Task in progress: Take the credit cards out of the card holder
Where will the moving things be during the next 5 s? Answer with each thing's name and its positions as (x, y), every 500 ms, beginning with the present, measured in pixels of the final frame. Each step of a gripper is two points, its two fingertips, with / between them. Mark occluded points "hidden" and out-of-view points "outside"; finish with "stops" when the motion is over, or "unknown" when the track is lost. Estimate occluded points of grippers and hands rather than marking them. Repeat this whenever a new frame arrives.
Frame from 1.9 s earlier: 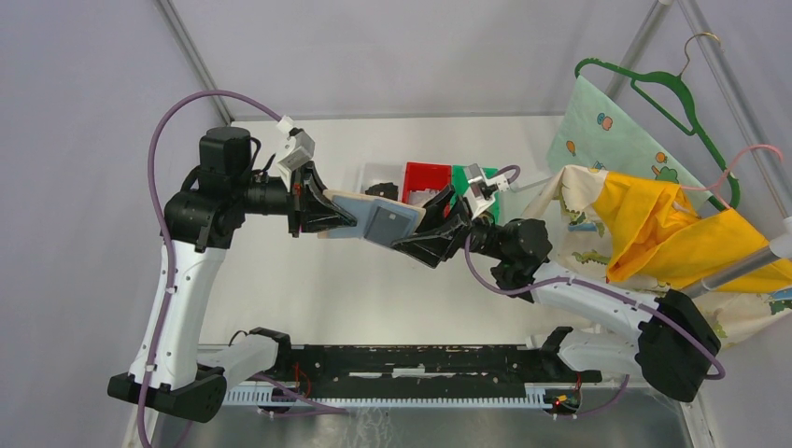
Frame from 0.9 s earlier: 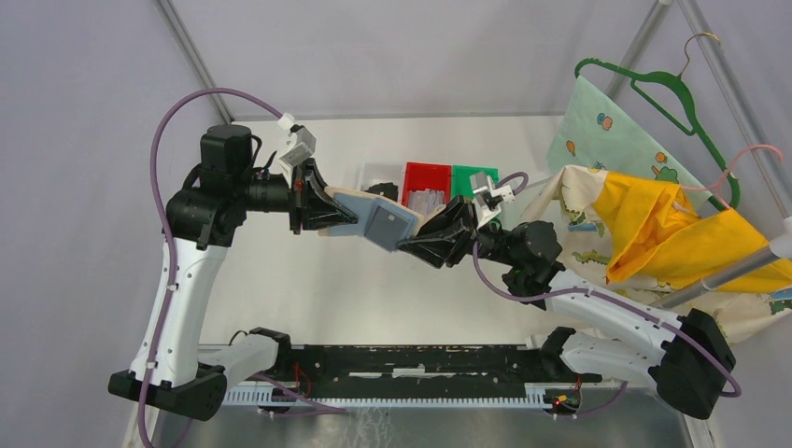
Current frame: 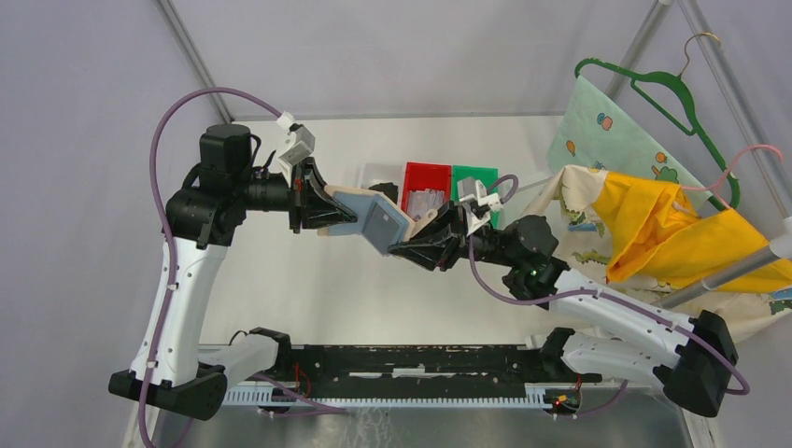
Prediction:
black credit card: (385, 226) (382, 228) (382, 226) (386, 223) (387, 228) (385, 228) (383, 224) (380, 228) (380, 232) (377, 228) (370, 214)
robot's left gripper: (358, 215)/(358, 216) (358, 216)/(358, 216) (357, 216)/(357, 217) (357, 216)/(357, 216) (357, 216)/(357, 217) (357, 216)/(357, 217) (357, 216)/(357, 217) (357, 215)/(357, 216) (357, 219)/(357, 220) (356, 213)/(357, 219) (348, 205)/(357, 238)
robot's right gripper: (388, 246)/(389, 236) (385, 254)/(386, 239) (383, 246)/(385, 234) (388, 237)/(392, 222) (393, 253)/(398, 224) (395, 244)/(399, 223) (396, 234)/(401, 217) (390, 239)/(392, 226) (388, 241)/(392, 216) (380, 217)/(380, 216) (384, 202)/(387, 199)

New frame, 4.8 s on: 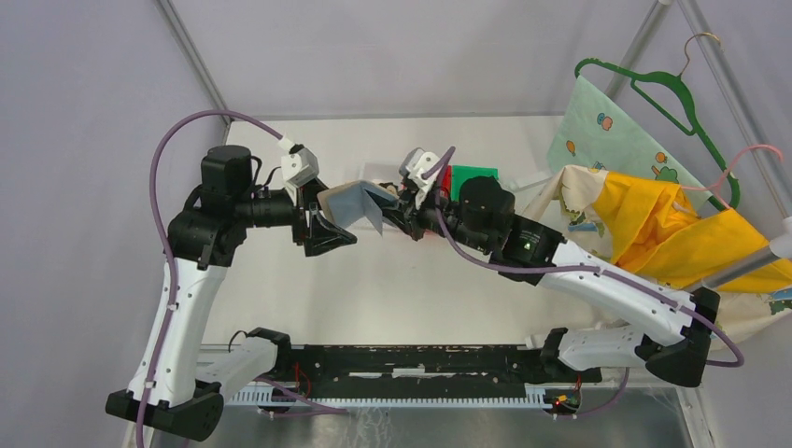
tan card holder with blue sleeves: (359, 204) (363, 214) (366, 224) (376, 230) stops
black credit card: (372, 210) (364, 220) (357, 230) (358, 235) (358, 233) (359, 234) (357, 234) (358, 224) (358, 231) stops
robot's left gripper: (349, 206)/(357, 237) (347, 205)/(358, 235) (349, 212)/(355, 228) (356, 231)/(357, 244) (355, 230)/(356, 238) (359, 228)/(359, 238) (360, 229)/(358, 247) (361, 233)/(362, 242) (360, 223)/(361, 233) stops
robot's right gripper: (378, 204)/(379, 201) (393, 210)/(395, 207) (383, 222)/(385, 219) (388, 231)/(388, 227) (392, 229)/(392, 226) (393, 234)/(393, 231) (392, 233)/(392, 231) (389, 229)/(388, 226) (392, 232)/(391, 230) stops

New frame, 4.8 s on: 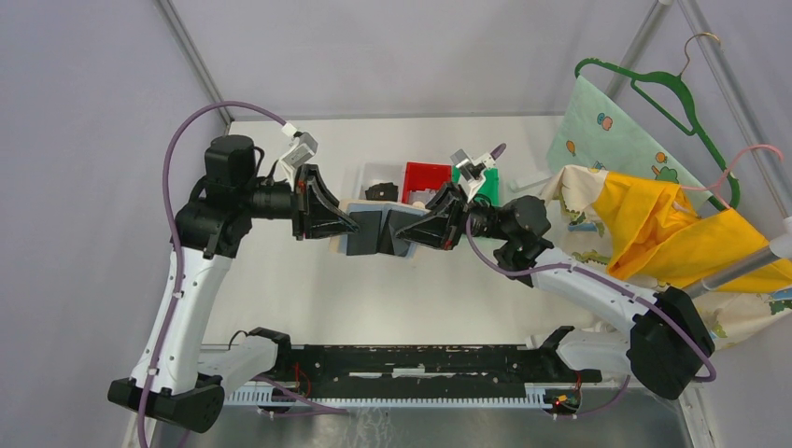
tan card holder with blue sleeves: (376, 229) (377, 225) (377, 223) (377, 224) (377, 225) (363, 233) (361, 219) (365, 209) stops
black credit card: (364, 233) (362, 228) (361, 225) (361, 225) (361, 226) (354, 231) (353, 217) (358, 207) (360, 208) stops
robot's left gripper: (361, 223)/(361, 226) (359, 217)/(362, 231) (367, 221)/(371, 235) (364, 218)/(367, 228) (364, 226)/(365, 228) (366, 233)/(366, 234) (359, 210)/(360, 210) (368, 202)/(369, 203) stops
robot's right gripper: (395, 230)/(394, 228) (397, 229)/(396, 227) (393, 227)/(393, 225) (393, 228)/(393, 226) (395, 229)/(395, 227) (397, 232)/(401, 204) (401, 226)/(404, 206) (377, 234)/(373, 224) (373, 226)/(367, 220) (369, 219)/(369, 219) (373, 222)/(373, 222)

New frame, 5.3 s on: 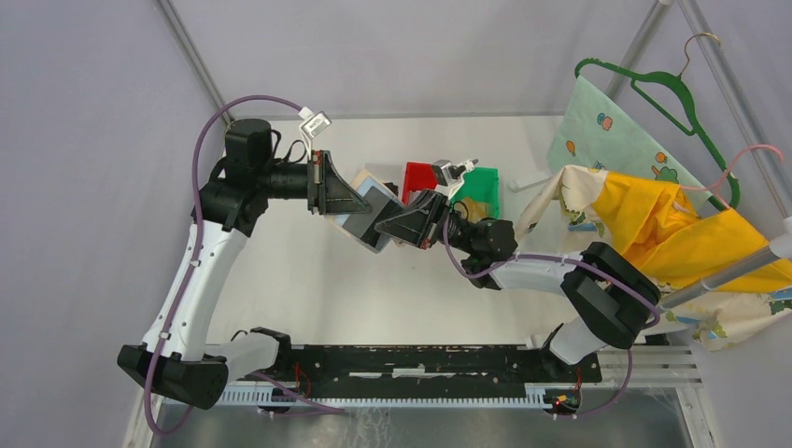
tan card holder with blue sleeves: (368, 212) (368, 212) (358, 203) (344, 203) (336, 217) (336, 220) (337, 224) (340, 232) (341, 239) (341, 243) (351, 224)
black credit card: (366, 213) (366, 213) (392, 214) (407, 199) (382, 188) (376, 196) (381, 202) (381, 200) (381, 199) hidden hidden
robot's left gripper: (372, 207)/(372, 207) (370, 206)/(371, 206) (365, 196)/(366, 197) (344, 201)/(345, 202) (339, 213)/(339, 214) (338, 216)/(338, 216) (339, 218)/(339, 219) (342, 223)/(342, 224) (345, 235)/(345, 236) (343, 238)/(343, 239) (344, 223)/(352, 254)
robot's right gripper: (374, 224)/(374, 223) (373, 220)/(371, 219) (399, 226)/(399, 226) (407, 190)/(407, 190) (387, 193)/(387, 193) (374, 200)/(375, 200) (378, 184)/(389, 180) (384, 193)/(394, 167) (367, 244)/(357, 216) (353, 241)/(352, 239) (360, 227)/(360, 227)

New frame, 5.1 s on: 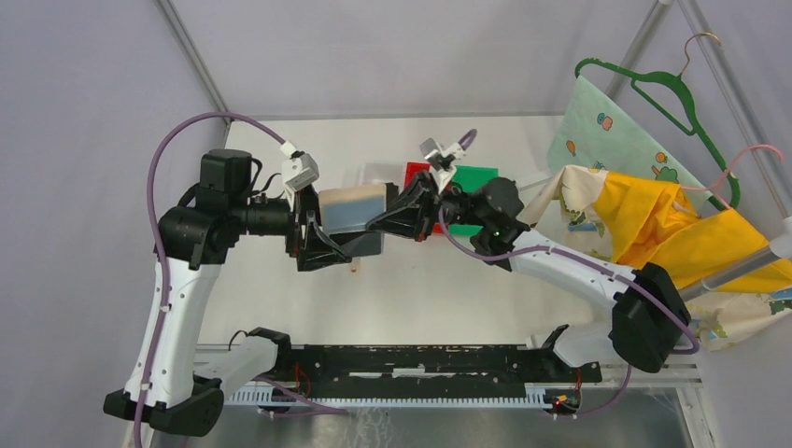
tan card holder with blue sleeves: (353, 220) (367, 207) (367, 211) (364, 232) (364, 240) (369, 241) stops
robot's left gripper: (345, 224)/(352, 255) (353, 230)/(356, 247) (355, 242)/(355, 243) (344, 258)/(344, 260) (344, 263)/(344, 265) (352, 244)/(354, 267) (358, 245)/(358, 261) (359, 256)/(359, 259) (359, 256)/(359, 258) (355, 246)/(356, 248) (355, 244)/(355, 246)
robot's right gripper: (365, 223)/(365, 223) (375, 214)/(375, 214) (378, 217)/(377, 207) (374, 239)/(373, 224) (371, 237)/(370, 230) (377, 241)/(377, 241) (393, 236)/(393, 236) (386, 236)/(386, 236) (388, 238)/(387, 228) (403, 223)/(407, 204) (381, 247)/(378, 234)

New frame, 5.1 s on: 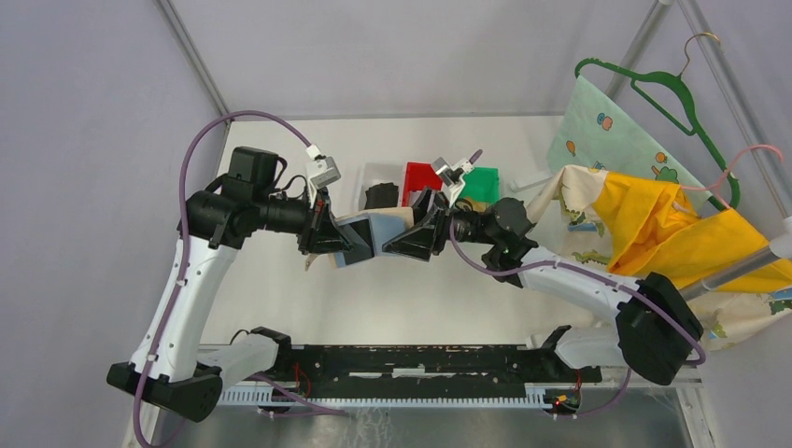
robot's right gripper: (383, 244)/(381, 231) (425, 215)/(425, 196) (386, 243)/(382, 231) (375, 242)/(371, 235) (373, 245)/(370, 238) (378, 240)/(375, 233) (374, 238)/(370, 233) (362, 229)/(362, 229) (370, 234)/(370, 234) (374, 238)/(373, 233) (360, 234)/(362, 225)

